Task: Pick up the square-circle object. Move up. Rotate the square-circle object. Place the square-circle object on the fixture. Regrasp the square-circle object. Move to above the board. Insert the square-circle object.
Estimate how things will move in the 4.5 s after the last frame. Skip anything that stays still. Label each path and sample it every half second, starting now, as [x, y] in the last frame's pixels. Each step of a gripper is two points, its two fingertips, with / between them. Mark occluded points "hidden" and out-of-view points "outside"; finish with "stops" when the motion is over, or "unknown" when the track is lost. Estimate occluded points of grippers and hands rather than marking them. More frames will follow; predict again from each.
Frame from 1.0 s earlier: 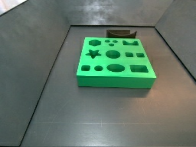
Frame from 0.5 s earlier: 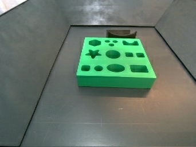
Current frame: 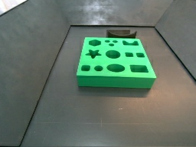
red two-pronged square-circle piece: hidden hidden hidden [97, 3] [87, 17] [91, 34] [96, 44] [95, 50] [92, 52] [87, 57]
gripper: outside outside outside outside [97, 8]/[80, 7] [100, 32]/[85, 32] [105, 42]/[91, 42] [103, 47]/[90, 47] [100, 48]/[87, 49] [94, 53]/[81, 53]

